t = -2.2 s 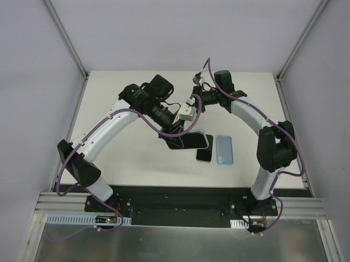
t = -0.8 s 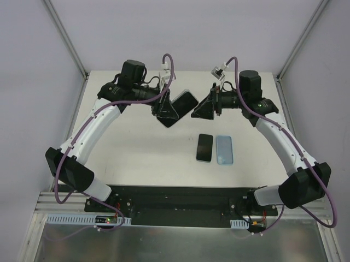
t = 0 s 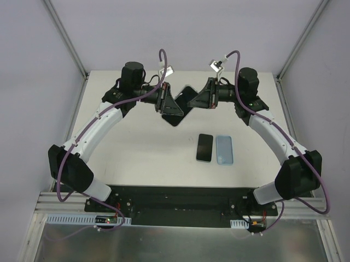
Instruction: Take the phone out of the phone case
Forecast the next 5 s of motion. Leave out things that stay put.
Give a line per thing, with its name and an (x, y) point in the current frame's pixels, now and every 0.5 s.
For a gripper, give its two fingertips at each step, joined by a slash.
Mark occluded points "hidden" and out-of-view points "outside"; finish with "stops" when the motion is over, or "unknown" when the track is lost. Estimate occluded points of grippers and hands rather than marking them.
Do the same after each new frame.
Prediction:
black smartphone: (180, 106) (184, 104) (186, 104) (184, 116) (184, 121) (184, 124) (184, 124) (182, 123) (180, 121) (187, 129) (188, 130)
clear phone case: (180, 105) (184, 104) (186, 104) (184, 115) (184, 121) (184, 124) (184, 123) (182, 122) (180, 120) (187, 128) (188, 129)
left gripper: (183, 114)/(173, 108) (184, 121)/(176, 113) (181, 121)/(174, 112) (177, 130)/(170, 119) (176, 134)/(170, 123) (175, 136)/(170, 125) (174, 136)/(169, 125) (172, 134)/(168, 124) (171, 132)/(166, 122) (176, 138)/(173, 127) (176, 139)/(173, 129)
right gripper: (187, 104)/(189, 105) (190, 103)/(192, 104) (192, 103)/(194, 104) (192, 103)/(194, 98) (189, 108)/(189, 105) (187, 111)/(186, 109) (186, 112)/(186, 110) (185, 111)/(185, 109) (185, 111)/(185, 109) (186, 110)/(185, 107) (187, 106)/(186, 102)

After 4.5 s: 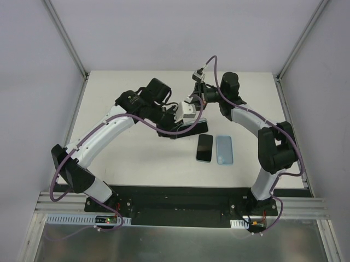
black smartphone: (188, 129) (188, 130) (183, 125) (181, 124) (181, 123) (180, 121) (181, 121) (181, 121) (182, 121) (184, 126) (185, 129)
clear phone case: (188, 128) (188, 129) (183, 125) (181, 123) (181, 122) (180, 121) (181, 120) (181, 120) (182, 121) (184, 126) (185, 129)
left gripper: (176, 138)/(173, 128) (176, 139)/(173, 129) (172, 137)/(167, 127) (170, 137)/(165, 126) (170, 136)/(165, 125) (170, 135)/(164, 124) (170, 135)/(165, 124) (171, 135)/(166, 124) (173, 136)/(166, 125) (173, 141)/(167, 130) (174, 145)/(168, 134)
right gripper: (186, 110)/(185, 107) (187, 105)/(186, 102) (198, 113)/(198, 110) (202, 122)/(202, 118) (200, 125)/(200, 122) (198, 126)/(197, 123) (197, 127)/(197, 124) (196, 128)/(196, 125) (196, 129)/(196, 126) (198, 134)/(198, 131) (199, 138)/(199, 135)

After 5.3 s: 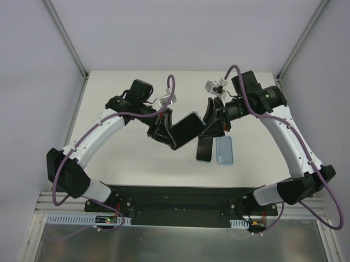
black smartphone: (185, 130) (186, 120) (186, 121) (186, 122) (186, 123) (188, 126) (190, 128) (193, 130) (195, 132) (195, 134) (195, 135)
clear phone case: (185, 130) (186, 120) (186, 121) (186, 122) (186, 123) (188, 126) (190, 128) (193, 130) (195, 132) (195, 134) (195, 135)
left gripper: (176, 146)/(169, 134) (177, 136)/(170, 125) (177, 137)/(170, 126) (177, 137)/(170, 127) (177, 138)/(171, 128) (179, 141)/(173, 130) (182, 143)/(176, 132) (185, 145)/(179, 133) (188, 146)/(182, 135) (188, 148)/(182, 137) (188, 150)/(182, 138)
right gripper: (199, 138)/(199, 135) (193, 128)/(194, 125) (195, 129)/(196, 126) (197, 130)/(197, 127) (198, 131)/(199, 128) (201, 134)/(201, 131) (203, 138)/(204, 134) (206, 140)/(206, 137) (207, 143)/(207, 139) (207, 144)/(207, 141) (206, 146)/(206, 142)

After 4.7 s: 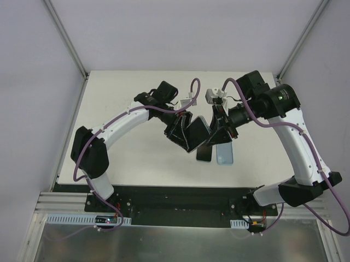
black smartphone: (195, 134) (195, 136) (193, 138) (190, 138) (187, 129) (186, 123) (183, 121) (183, 122) (183, 123) (183, 125) (183, 126)
clear phone case: (195, 134) (195, 136) (193, 138) (190, 138) (187, 129) (186, 123) (183, 121) (183, 122) (183, 123) stops
left gripper: (188, 149)/(182, 138) (189, 151)/(183, 139) (187, 153)/(181, 141) (184, 154)/(178, 142) (183, 147)/(177, 136) (182, 142)/(176, 131) (180, 138)/(173, 127) (179, 139)/(173, 128) (179, 141)/(173, 130) stops
right gripper: (207, 145)/(207, 141) (206, 147)/(206, 143) (204, 150)/(205, 145) (202, 147)/(202, 143) (200, 133)/(200, 129) (201, 130)/(200, 126) (203, 127)/(203, 118) (197, 122)/(196, 115) (193, 120)/(194, 114) stops

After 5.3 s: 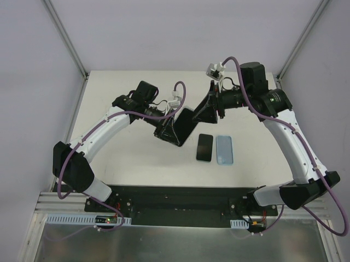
left gripper: (178, 144)/(172, 133) (178, 144)/(172, 133) (178, 144)/(172, 133) (178, 145)/(172, 134) (177, 145)/(171, 135) (177, 147)/(171, 136) (176, 148)/(170, 138) (175, 150)/(169, 139) (175, 150)/(169, 139) (176, 148)/(171, 138) (177, 146)/(172, 136)
right gripper: (192, 120)/(194, 113) (192, 120)/(194, 113) (192, 121)/(194, 113) (192, 120)/(194, 113) (192, 120)/(194, 113) (191, 121)/(193, 114) (191, 122)/(193, 115) (190, 123)/(192, 117) (189, 124)/(192, 118) (189, 126)/(191, 120) (189, 128)/(191, 122)

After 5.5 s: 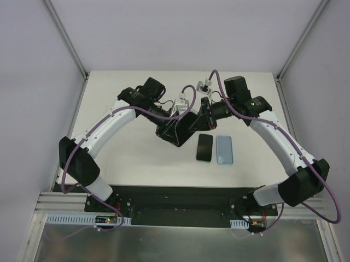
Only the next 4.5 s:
black smartphone: (185, 128) (185, 134) (185, 141) (187, 139) stops
clear phone case: (185, 127) (185, 133) (185, 139) (187, 136) (187, 136) (186, 136) (185, 135) (182, 135) (170, 135) (161, 135)
left gripper: (178, 144)/(173, 134) (179, 135)/(176, 128) (180, 124)/(180, 121) (185, 120)/(185, 118) (181, 119)/(181, 116) (183, 122)/(183, 119) (185, 123)/(185, 120) (184, 125)/(185, 122) (172, 128)/(173, 125) (163, 130)/(164, 127)
right gripper: (189, 130)/(191, 124) (190, 136)/(193, 130) (192, 142)/(195, 136) (194, 140)/(197, 135) stops

